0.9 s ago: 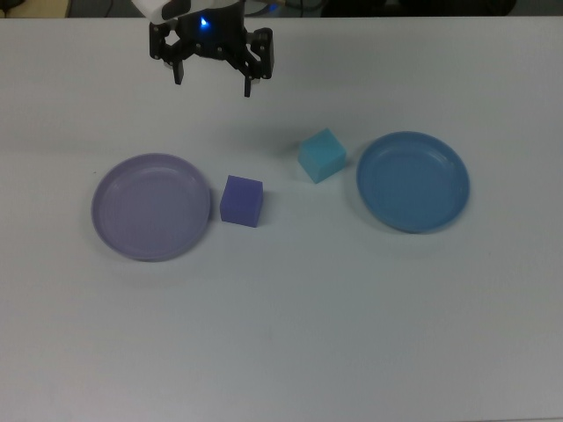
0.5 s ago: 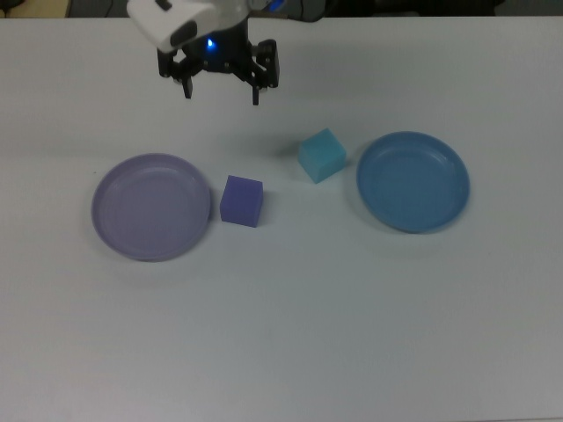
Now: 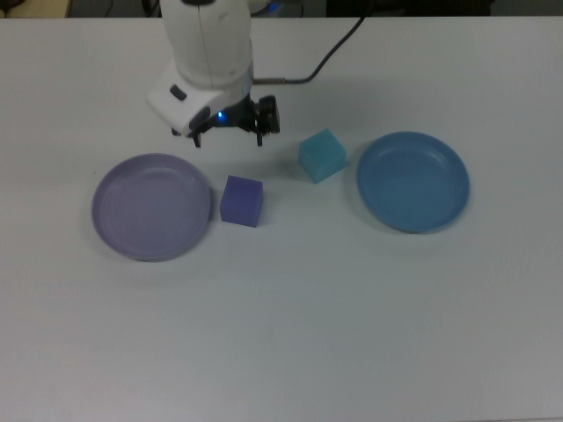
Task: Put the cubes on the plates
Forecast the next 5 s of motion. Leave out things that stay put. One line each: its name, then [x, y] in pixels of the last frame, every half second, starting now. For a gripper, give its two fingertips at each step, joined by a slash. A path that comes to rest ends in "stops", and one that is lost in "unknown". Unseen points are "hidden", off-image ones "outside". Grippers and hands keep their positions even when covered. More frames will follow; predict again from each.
purple cube: [242, 201] [242, 201] [246, 204] [193, 200] [146, 205] [146, 211] stops
gripper: [202, 142]/[258, 141] [209, 188]/[261, 188] [230, 198]/[273, 199] [203, 195]/[237, 199] [127, 196]/[161, 201] [135, 176]/[190, 180] [256, 174]/[304, 160] [290, 168]/[329, 145] [298, 158]/[337, 134] [312, 154]/[348, 128] [293, 158]/[331, 133]

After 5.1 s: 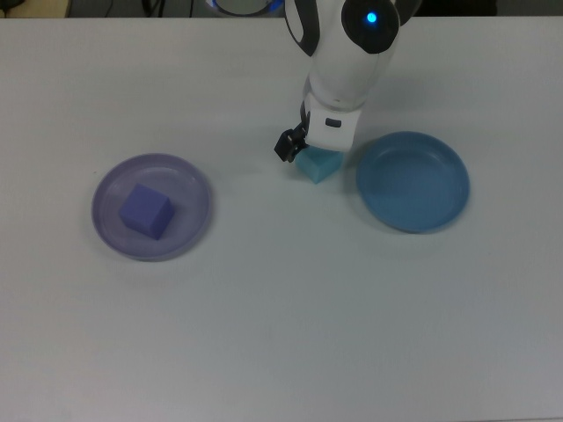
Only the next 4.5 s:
light blue cube: [319, 156] [322, 157] [349, 151] [406, 170] [404, 185] stops
gripper: [292, 159]/[329, 134] [300, 158]/[328, 140] [327, 146]/[352, 131] [389, 160]/[413, 149] [380, 150]/[431, 139] [252, 63]/[315, 67] [205, 62]/[267, 71] [204, 63]/[266, 70] stops

